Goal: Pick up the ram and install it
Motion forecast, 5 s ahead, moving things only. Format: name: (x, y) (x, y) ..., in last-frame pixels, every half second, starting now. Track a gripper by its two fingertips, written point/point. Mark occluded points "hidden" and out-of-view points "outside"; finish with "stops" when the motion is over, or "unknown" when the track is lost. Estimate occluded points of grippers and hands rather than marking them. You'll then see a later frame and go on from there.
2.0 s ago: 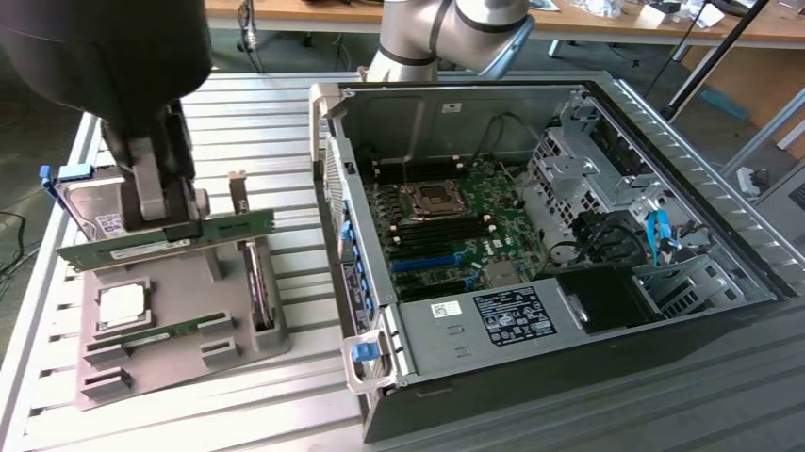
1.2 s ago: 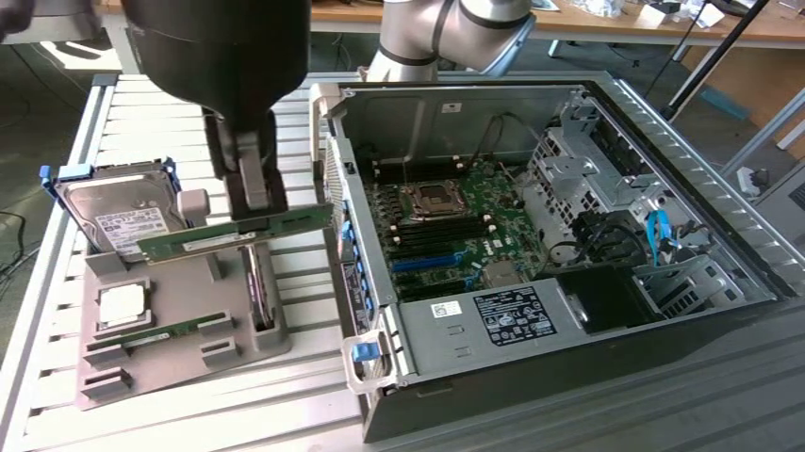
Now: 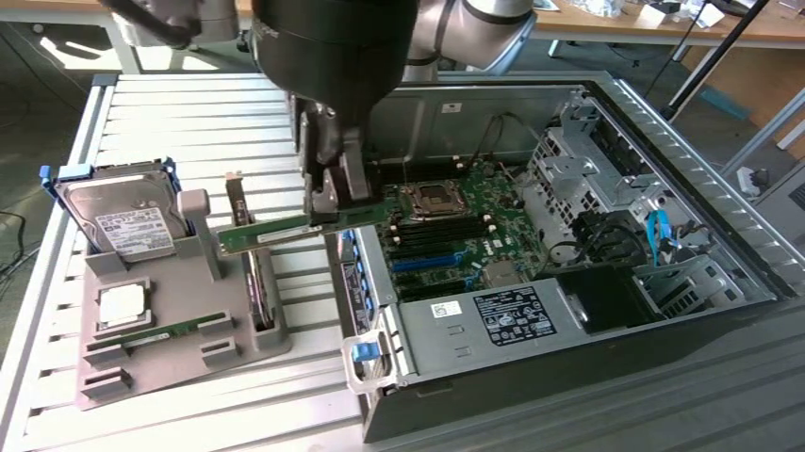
green RAM stick: (304, 229) (338, 225) (374, 221) (400, 218) (423, 214) (441, 209) (460, 204) (478, 200) (497, 195) (502, 191) (497, 188)
gripper: (318, 210)/(319, 212) (357, 206)/(358, 208) (383, 203)/(384, 206) (410, 201)/(411, 203) (437, 198)/(438, 200) (453, 190)/(454, 193) (473, 186)/(474, 188) (494, 184)/(495, 186) (516, 181)/(517, 183) (509, 171)/(510, 173) (502, 167)/(503, 168)

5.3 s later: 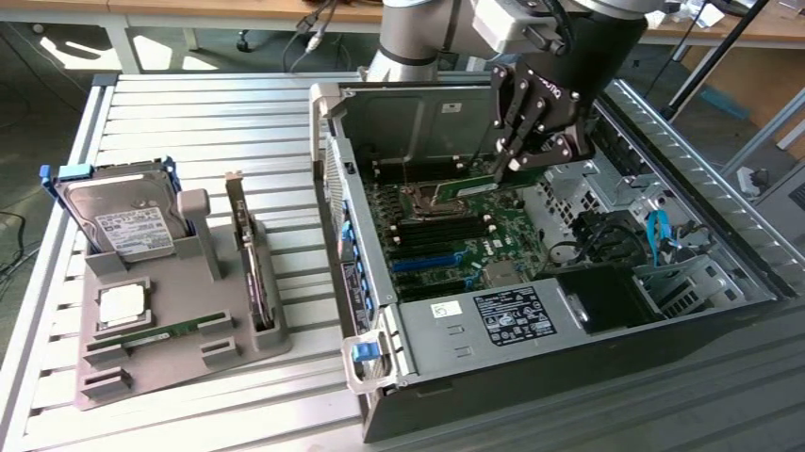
green RAM stick: (494, 186) (493, 186) (491, 187) (490, 188) (488, 188) (489, 189) (489, 191) (488, 193) (485, 196) (483, 200) (481, 203)
gripper: (504, 168)/(505, 169) (502, 169)/(503, 170) (494, 166)/(495, 167) (494, 167)/(495, 168) (499, 171)/(500, 172) (499, 174)/(500, 175) (499, 174)/(500, 175) (499, 174)/(500, 175) (499, 175)/(500, 176) (496, 181)/(496, 183) (493, 187)/(493, 188)

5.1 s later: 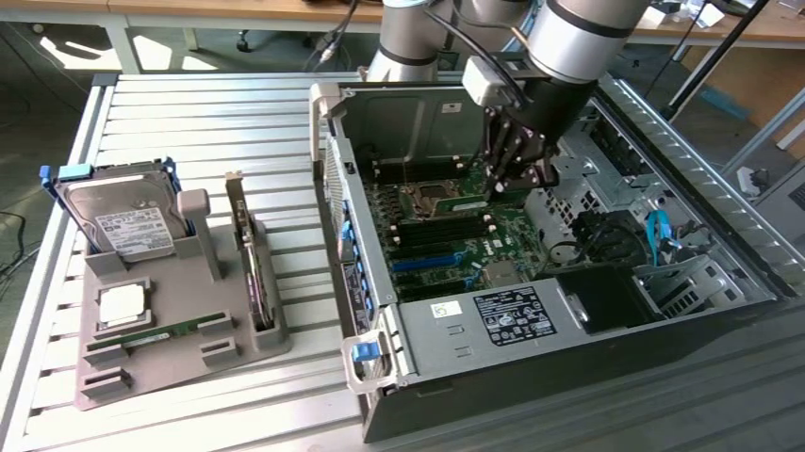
green RAM stick: (481, 203) (475, 207) (467, 211) (461, 215) (456, 219) (451, 221) (448, 223) stops
gripper: (492, 188)/(493, 189) (488, 192)/(488, 194) (478, 195)/(478, 196) (471, 199)/(472, 200) (467, 204)/(468, 205) (461, 207)/(462, 208) (458, 208)/(459, 210) stops

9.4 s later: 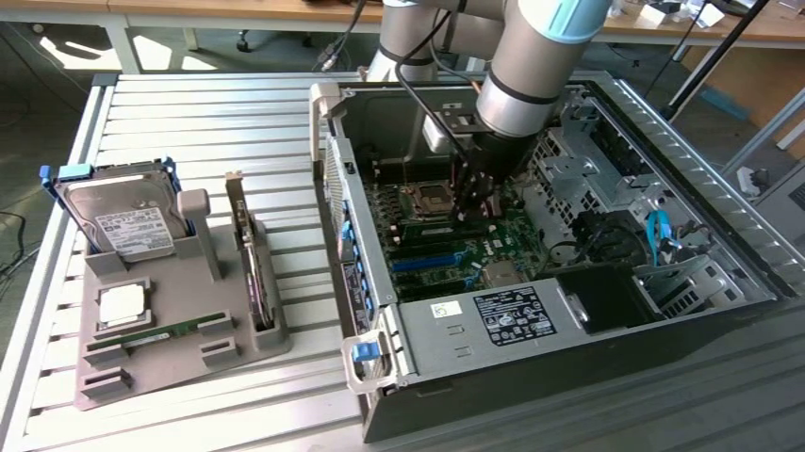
gripper: (458, 215)/(458, 217) (458, 216)/(458, 217) (457, 217)/(458, 218) (457, 217)/(458, 218) (457, 217)/(458, 218) (456, 213)/(460, 222) (456, 213)/(460, 222) (458, 206)/(463, 215) (463, 195)/(467, 205) (466, 188)/(471, 197) (466, 188)/(471, 197)

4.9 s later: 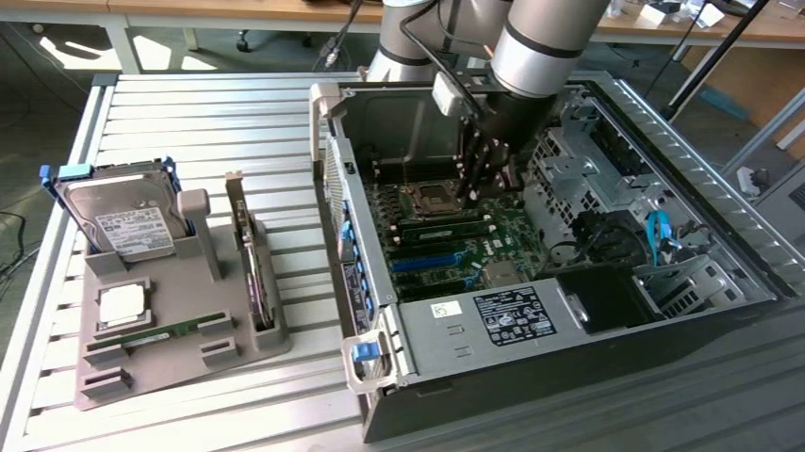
gripper: (466, 188)/(471, 197) (474, 187)/(478, 196) (484, 188)/(488, 194) (492, 190)/(492, 191) (496, 189)/(496, 189) (497, 188)/(497, 189) (497, 188)/(497, 189) (499, 188)/(499, 189) stops

